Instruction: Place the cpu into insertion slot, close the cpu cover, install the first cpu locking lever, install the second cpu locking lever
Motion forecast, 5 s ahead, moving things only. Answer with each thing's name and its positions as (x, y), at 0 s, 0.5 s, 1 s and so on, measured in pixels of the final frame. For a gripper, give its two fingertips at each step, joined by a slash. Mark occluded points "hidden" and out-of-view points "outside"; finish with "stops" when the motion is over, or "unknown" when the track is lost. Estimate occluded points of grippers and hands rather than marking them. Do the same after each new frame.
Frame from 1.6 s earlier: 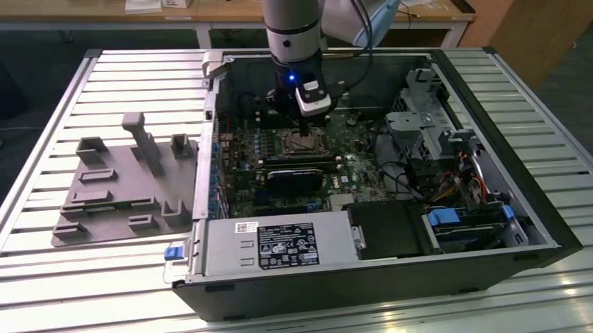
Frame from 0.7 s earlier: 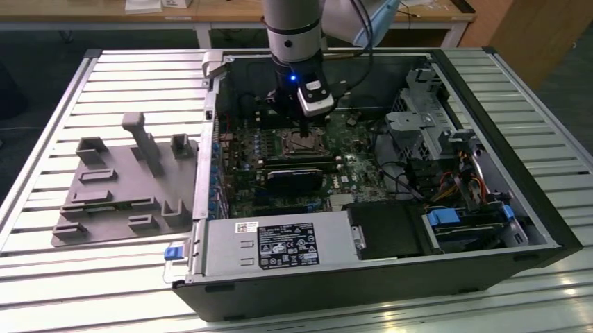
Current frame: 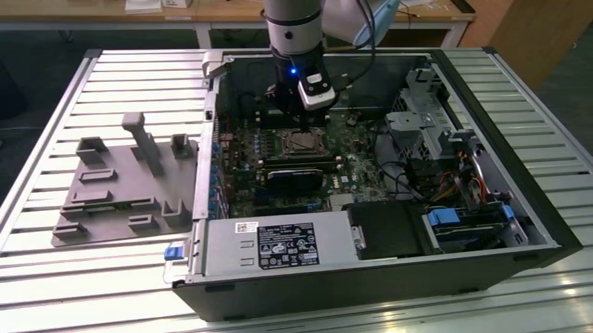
gripper: (306, 134)/(306, 134) (306, 133)/(306, 133) (306, 133)/(306, 133) (306, 133)/(306, 133) (307, 135)/(307, 135) (307, 137)/(307, 137) (307, 138)/(307, 138) (307, 140)/(307, 140) (307, 142)/(307, 142) (308, 145)/(308, 145) (308, 148)/(308, 148)

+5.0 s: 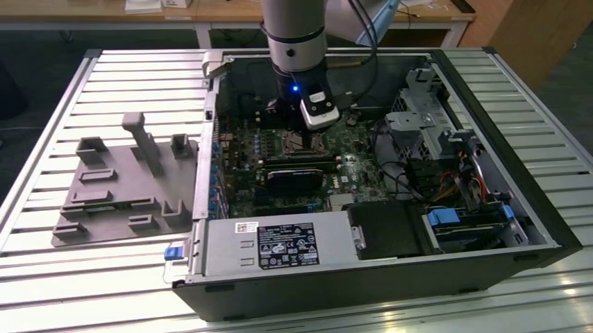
gripper: (308, 148)/(308, 148) (307, 150)/(307, 150) (305, 153)/(305, 153) (303, 154)/(303, 154) (303, 154)/(303, 154) (301, 155)/(301, 155) (299, 155)/(299, 155) (297, 156)/(297, 156) (295, 158)/(294, 158) stops

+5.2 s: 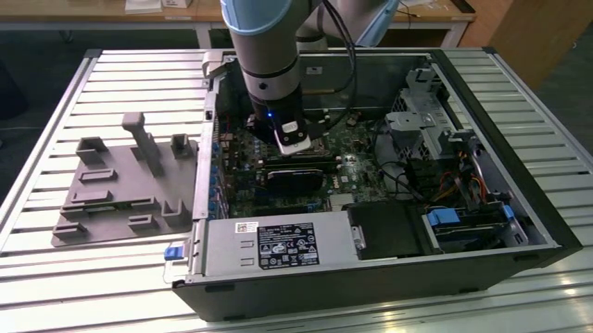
gripper: (290, 158)/(289, 158) (288, 158)/(288, 158) (287, 158)/(287, 158) (286, 158)/(285, 158) (285, 157)/(285, 157) (285, 158)/(285, 158) (285, 154)/(285, 154) (285, 149)/(285, 149) (288, 147)/(287, 147) (293, 149)/(293, 149) (300, 148)/(300, 148)

